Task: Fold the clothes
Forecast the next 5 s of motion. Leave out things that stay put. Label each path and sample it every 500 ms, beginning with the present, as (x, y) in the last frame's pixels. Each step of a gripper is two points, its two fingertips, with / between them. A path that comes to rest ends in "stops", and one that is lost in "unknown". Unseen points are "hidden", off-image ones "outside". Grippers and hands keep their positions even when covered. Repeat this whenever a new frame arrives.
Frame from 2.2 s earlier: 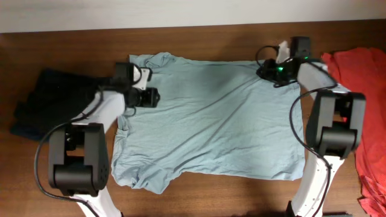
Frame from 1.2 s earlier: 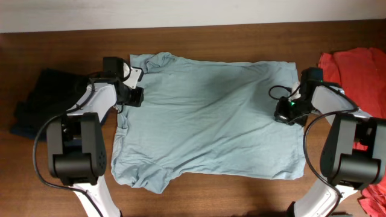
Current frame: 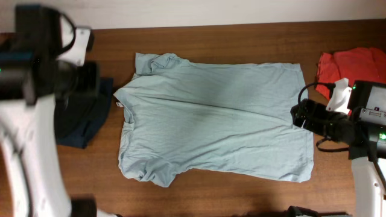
robot's left gripper: (84, 80)/(98, 81) (134, 178)/(146, 175) (144, 182)/(155, 177) (154, 183)/(154, 183) (138, 154)/(143, 151) (145, 163)/(151, 162) (150, 171)/(162, 171) (157, 173)/(157, 173) (153, 152)/(153, 152) (149, 137)/(159, 138) (145, 153)/(156, 154)
robot's right gripper: (292, 111)/(315, 121) (285, 129)/(309, 141) (286, 128)/(309, 140) (286, 128)/(309, 140) (285, 129)/(309, 140) (279, 140)/(301, 151) (278, 141)/(300, 151) (278, 140)/(300, 151) (278, 138)/(301, 149) stops

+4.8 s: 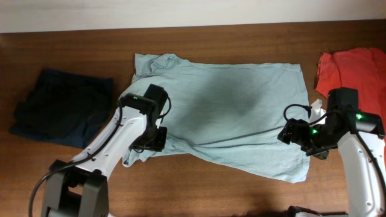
robot's left gripper: (145, 147)/(157, 148) (142, 146)/(153, 148) (147, 148)/(147, 148) (138, 125)/(138, 125) (129, 118)/(129, 118) (122, 118)/(136, 119) (122, 118)/(136, 119) (129, 120)/(143, 122) (154, 129)/(166, 134) (145, 137)/(157, 141) (148, 140)/(148, 140)
robot's right gripper: (278, 137)/(301, 147) (278, 137)/(301, 147) (278, 137)/(301, 147) (278, 136)/(301, 147) (277, 149)/(297, 160) (273, 162)/(288, 178) (277, 172)/(278, 174) (283, 157)/(283, 157) (282, 136)/(282, 136) stops

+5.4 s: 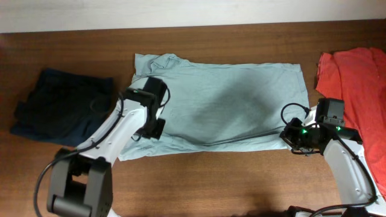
robot's left gripper: (147, 133)/(147, 133) (145, 120)/(145, 120) (143, 114)/(143, 114) (142, 112)/(143, 112) (142, 112)/(143, 112) (145, 120)/(155, 123) (154, 124)/(161, 127) (153, 109)/(153, 109) (155, 102)/(156, 102) (138, 112)/(155, 123) (136, 114)/(153, 123)
robot's right gripper: (281, 135)/(281, 135) (285, 114)/(285, 114) (277, 111)/(288, 120) (274, 123)/(275, 123) (291, 106)/(291, 106) (281, 105)/(289, 111) (274, 115)/(281, 121) stops

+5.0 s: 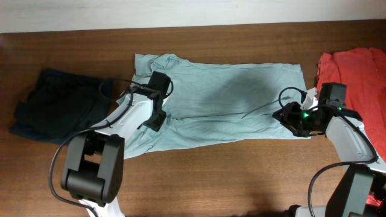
robot's left gripper: (136, 114)/(153, 123) (137, 112)/(138, 113) (136, 97)/(146, 102) (118, 105)/(145, 112) (142, 113)/(142, 113) (143, 107)/(143, 107) (125, 82)/(126, 82) (130, 124)/(134, 124) (123, 139)/(132, 137) (128, 138)/(128, 138) (127, 138)/(127, 138)
robot's right gripper: (273, 115)/(281, 121) (273, 115)/(281, 121) (273, 115)/(281, 121) (277, 124)/(288, 134) (277, 126)/(289, 135) (277, 125)/(289, 134) (277, 125)/(289, 135) (280, 129)/(294, 140) (280, 130)/(295, 142) (291, 133)/(307, 146) (298, 132)/(313, 145)

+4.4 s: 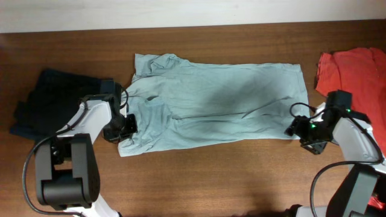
light blue t-shirt: (209, 104) (209, 104) (209, 104) (210, 105) (211, 110) (210, 112) stops
robot's left gripper: (129, 137)/(129, 137) (127, 138)/(127, 138) (127, 138)/(127, 138) (126, 138)/(126, 138) (121, 140)/(121, 140) (110, 144)/(119, 141) (109, 144)/(118, 141) (110, 129)/(119, 127) (133, 122)/(144, 123) (148, 118)/(161, 123) (146, 121)/(153, 123)
robot's right gripper: (285, 132)/(301, 145) (299, 133)/(313, 146) (299, 132)/(307, 140) (309, 139)/(309, 140) (315, 148)/(315, 148) (317, 136)/(323, 141) (270, 119)/(272, 120) (245, 131)/(246, 131) (243, 122)/(245, 122) (260, 120)/(263, 121) (274, 141)/(277, 142)

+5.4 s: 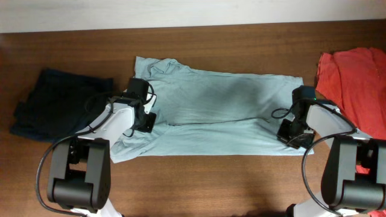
robot's left gripper: (140, 124)/(145, 125) (132, 126)/(143, 128) (127, 69)/(156, 73) (158, 67)/(175, 70) (159, 65)/(172, 68) (158, 68)/(169, 71) (160, 59)/(164, 60) (159, 66)/(167, 69) (160, 67)/(166, 70) (161, 69)/(161, 69) (157, 65)/(157, 65)
robot's right gripper: (288, 145)/(289, 146) (295, 149)/(300, 151) (285, 89)/(303, 95) (279, 93)/(296, 98) (276, 96)/(294, 102) (276, 96)/(294, 102) (276, 99)/(293, 105) (276, 99)/(293, 105) (276, 99)/(293, 105) (276, 99)/(293, 105) (295, 80)/(312, 87)

